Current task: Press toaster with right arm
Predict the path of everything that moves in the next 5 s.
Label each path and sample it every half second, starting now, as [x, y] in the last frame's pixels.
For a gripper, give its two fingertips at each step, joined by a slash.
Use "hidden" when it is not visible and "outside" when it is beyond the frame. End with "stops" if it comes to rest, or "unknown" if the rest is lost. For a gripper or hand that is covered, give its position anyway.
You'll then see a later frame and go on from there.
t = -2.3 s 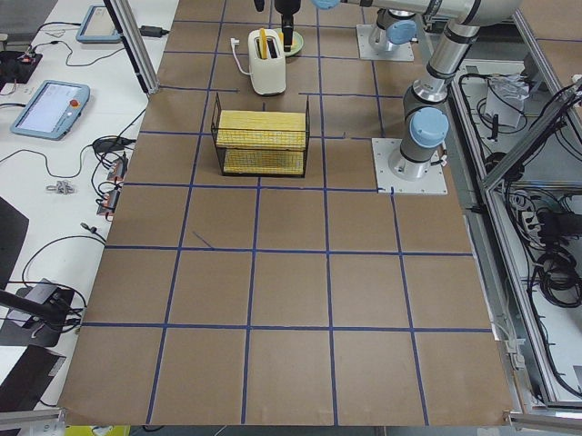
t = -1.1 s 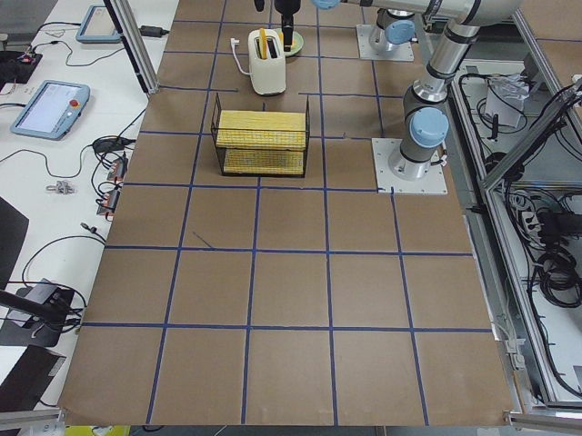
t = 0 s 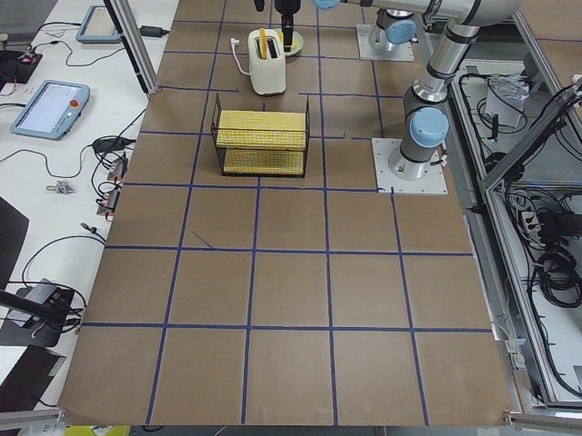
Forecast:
left gripper: outside outside [252, 12]/[260, 12] [256, 19]/[264, 19] [260, 26]/[268, 26] [260, 29]/[268, 29] [259, 30]/[267, 30] [260, 35]/[267, 35] [260, 41]/[267, 41] [262, 46]/[269, 46] [262, 45]/[270, 45]

